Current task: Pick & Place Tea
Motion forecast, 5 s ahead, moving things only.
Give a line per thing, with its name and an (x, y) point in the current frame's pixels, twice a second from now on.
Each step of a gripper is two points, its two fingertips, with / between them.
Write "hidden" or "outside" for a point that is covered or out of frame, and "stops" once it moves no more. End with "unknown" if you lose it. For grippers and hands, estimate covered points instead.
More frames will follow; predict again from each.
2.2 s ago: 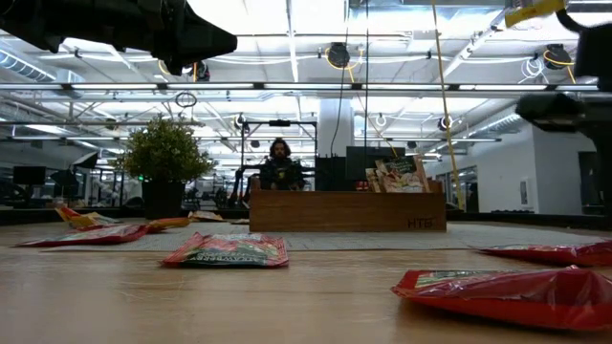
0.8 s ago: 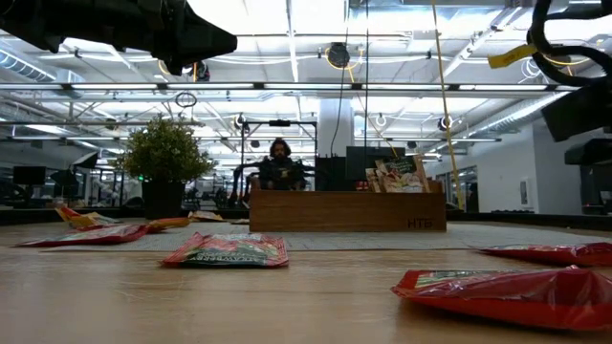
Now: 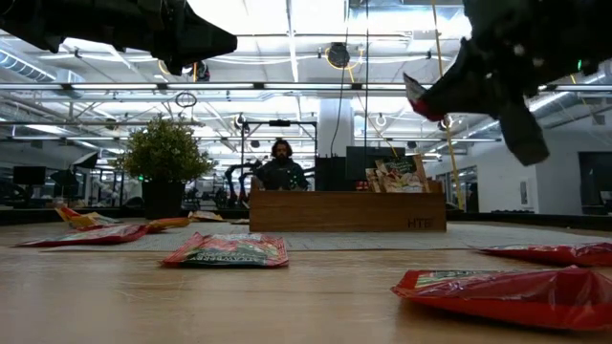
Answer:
red tea packet: (422, 97) (399, 101) (383, 109) (378, 109) (377, 109) (371, 113) (371, 113) (360, 138) (350, 163) (346, 177) (341, 188)
robot's left gripper: (240, 43)/(241, 40) (241, 39)/(241, 34) (273, 98)/(277, 86) (374, 99)/(389, 71) (370, 104)/(389, 80) (375, 102)/(379, 97) (377, 97)/(377, 97) (343, 91)/(343, 91) (359, 139)/(359, 139) (363, 158)/(363, 158) (354, 169)/(354, 170)
robot's right gripper: (419, 108)/(419, 108) (395, 114)/(395, 114) (374, 118)/(374, 118) (372, 121)/(372, 121) (372, 119)/(372, 119) (372, 119)/(372, 119) (372, 119)/(372, 118) (374, 102)/(374, 96) (455, 26)/(446, 28) (476, 12)/(468, 15) (477, 18)/(468, 22)

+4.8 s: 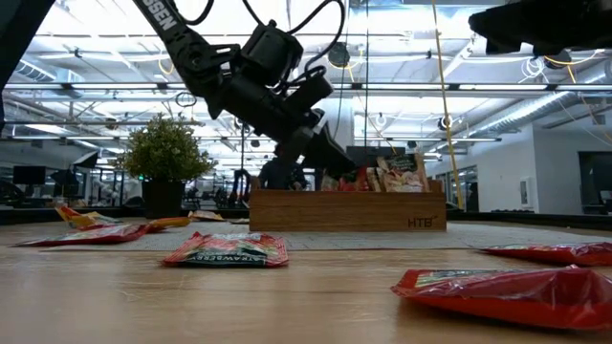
red tea packet: (343, 185) (338, 192) hidden hidden hidden hidden (340, 200) (337, 202) stops
red tea packet: (559, 253) (559, 253) (559, 253) (559, 253) (559, 253) (559, 253) (559, 253) (559, 253) (559, 253) (559, 245) (540, 242)
robot's left gripper: (358, 165)/(358, 165) (354, 167)/(354, 169) (357, 124)/(361, 127) (361, 99)/(361, 99) (356, 176)/(356, 176) (345, 207)/(345, 207) (340, 217)/(340, 217) (345, 209)/(345, 209) (361, 101)/(361, 101) (345, 80)/(345, 80) (332, 96)/(333, 96)
robot's right gripper: (476, 17)/(468, 20) (477, 24)/(469, 28) (478, 28)/(470, 32) (476, 27)/(467, 31) (476, 28)/(468, 31) (476, 26)/(468, 30) (476, 26)/(468, 30) (476, 27)/(468, 31) (511, 54)/(494, 58) outside/(524, 225) outside/(532, 210)

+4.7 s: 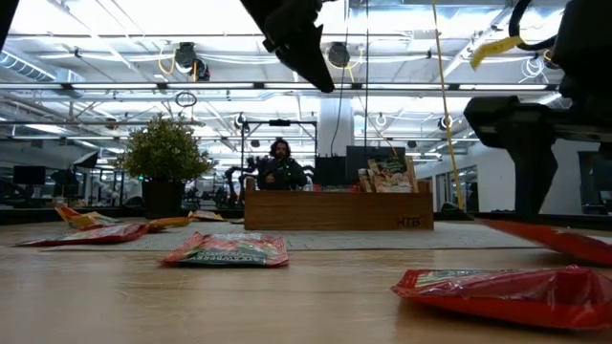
red tea packet: (558, 240) (527, 244) (496, 248) (476, 249) (463, 249) (439, 248) (440, 251) (429, 250) (405, 229) (396, 212) (385, 151)
robot's right gripper: outside/(521, 238) outside/(539, 204) outside/(530, 272) (526, 270)/(524, 270) (520, 253)/(498, 240) (476, 263)/(429, 219) (524, 283)/(476, 247) (488, 279)/(454, 255) (451, 257)/(451, 257) (423, 168)/(423, 168) (418, 133)/(418, 133)

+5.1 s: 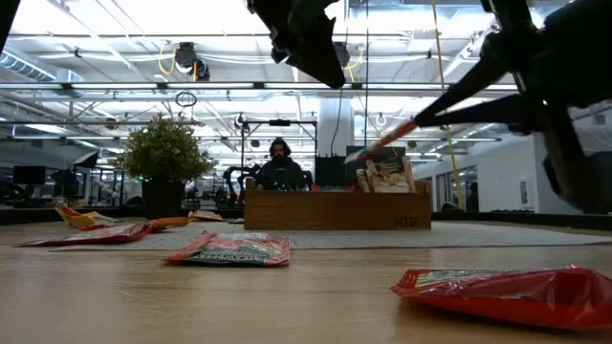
red tea packet: (334, 205) (334, 205) (334, 205) (334, 205) (334, 205) (334, 205) (334, 205) (336, 205) (349, 205) stops
red tea packet: (382, 141) (389, 121) (380, 125) (375, 107) (377, 104) (375, 98) (362, 97) (307, 126) (334, 158) (345, 144) (347, 165)
wooden tea box: (338, 209) (338, 209) (338, 209) (338, 209) (338, 209) (338, 209) (338, 209) (340, 209) (358, 209) stops
robot's left gripper: (343, 87)/(346, 86) (325, 119)/(337, 112) (355, 134)/(367, 105) (358, 133)/(367, 101) (367, 119)/(375, 83) (368, 113)/(373, 90) (354, 96)/(354, 96) (294, 133)/(295, 133) (321, 160)/(321, 160) (336, 142)/(336, 142) (332, 175)/(332, 175)
robot's right gripper: (416, 125)/(416, 124) (420, 104)/(420, 104) (405, 112)/(405, 112) (401, 92)/(401, 92) (400, 92)/(400, 92) (400, 93)/(400, 93) (391, 103)/(391, 103) (388, 109)/(388, 109) (406, 62)/(406, 62) (432, 66)/(432, 66) (436, 69)/(436, 69)

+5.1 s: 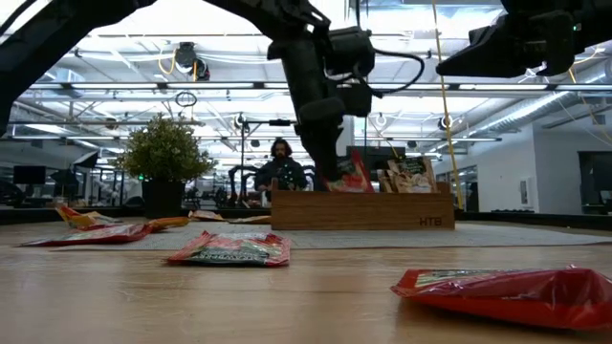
red tea packet: (347, 175) (351, 183) (354, 190) (355, 195) (357, 200) (358, 203) (358, 203) (355, 203) (353, 203) (349, 202) (347, 199)
robot's left gripper: (332, 184)/(332, 184) (348, 185)/(348, 185) (340, 182)/(342, 184) (339, 177)/(344, 181) (371, 86)/(382, 81) (371, 167)/(371, 167) (358, 194)/(358, 194) (359, 203)/(359, 203) (362, 201)/(362, 201) (356, 219)/(356, 219) (352, 220)/(352, 220)
robot's right gripper: (436, 71)/(436, 71) (437, 74)/(437, 74) (438, 78)/(438, 78) stops

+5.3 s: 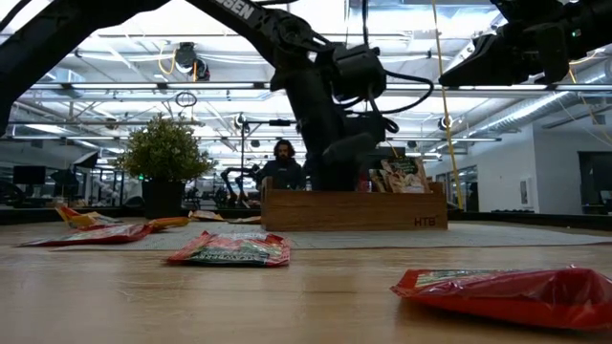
red tea packet: (512, 296) (512, 296) (512, 296) (512, 296) (512, 296) (512, 296) (512, 296) (512, 296) (501, 295) (445, 291) (390, 287)
robot's left gripper: (350, 219)/(350, 219) (345, 214)/(345, 214) (344, 203)/(344, 203) (353, 186)/(354, 186) (351, 135)/(351, 135) (368, 110)/(368, 110) (362, 53)/(362, 53) (290, 55)/(290, 55) (294, 59)/(295, 56) stops
robot's right gripper: (440, 82)/(440, 82) (440, 82)/(440, 82) (440, 82)/(440, 82) (441, 85)/(441, 85) (441, 86)/(441, 86) (503, 18)/(503, 18) (590, 55)/(516, 46) (597, 241)/(493, 192) outside/(512, 197) (541, 335)/(447, 266) (492, 330)/(490, 328)

